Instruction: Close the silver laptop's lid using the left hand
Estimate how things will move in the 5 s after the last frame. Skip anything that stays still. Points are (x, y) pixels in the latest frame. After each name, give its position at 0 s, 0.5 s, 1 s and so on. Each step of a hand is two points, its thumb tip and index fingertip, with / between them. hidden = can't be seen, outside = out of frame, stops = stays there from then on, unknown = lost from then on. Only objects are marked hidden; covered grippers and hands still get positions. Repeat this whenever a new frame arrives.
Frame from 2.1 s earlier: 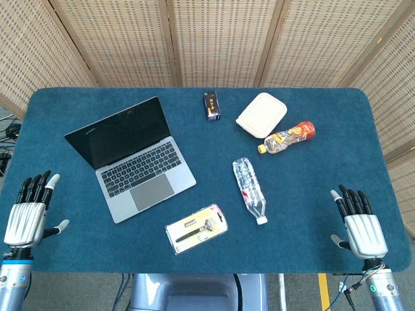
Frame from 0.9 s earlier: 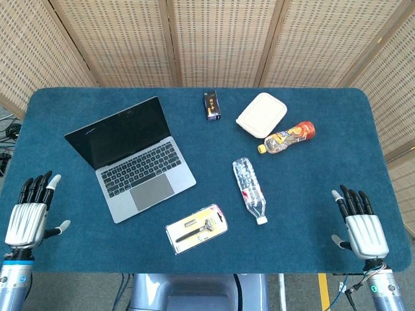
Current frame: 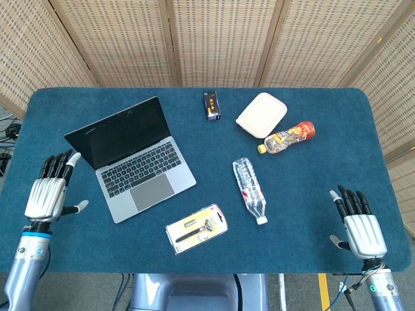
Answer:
left robot hand: (87, 202)/(79, 154) (99, 173)/(93, 128) (106, 150)/(102, 107) (117, 142)/(112, 103) (113, 137)/(109, 106) (118, 137)/(117, 110) (113, 131)/(118, 109) (113, 131)/(119, 109) (112, 131)/(119, 114) (114, 133)/(123, 120) (117, 134)/(128, 125)

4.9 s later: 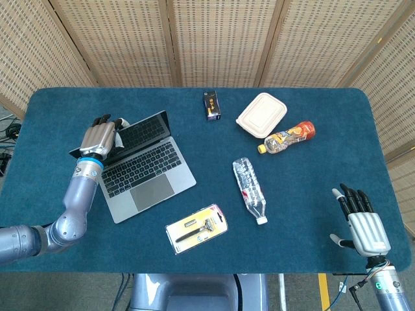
silver laptop: (136, 166) (137, 168) (139, 173) (142, 179) (145, 179) stops
left robot hand: (117, 134)/(128, 124) (118, 137)/(128, 130) (125, 141)/(137, 137) (133, 151)/(145, 148) (141, 161)/(154, 159) (150, 171)/(163, 170) (153, 178)/(163, 178) (153, 183)/(162, 184) (153, 184)/(161, 186) (151, 185)/(158, 182) (137, 188)/(144, 162)

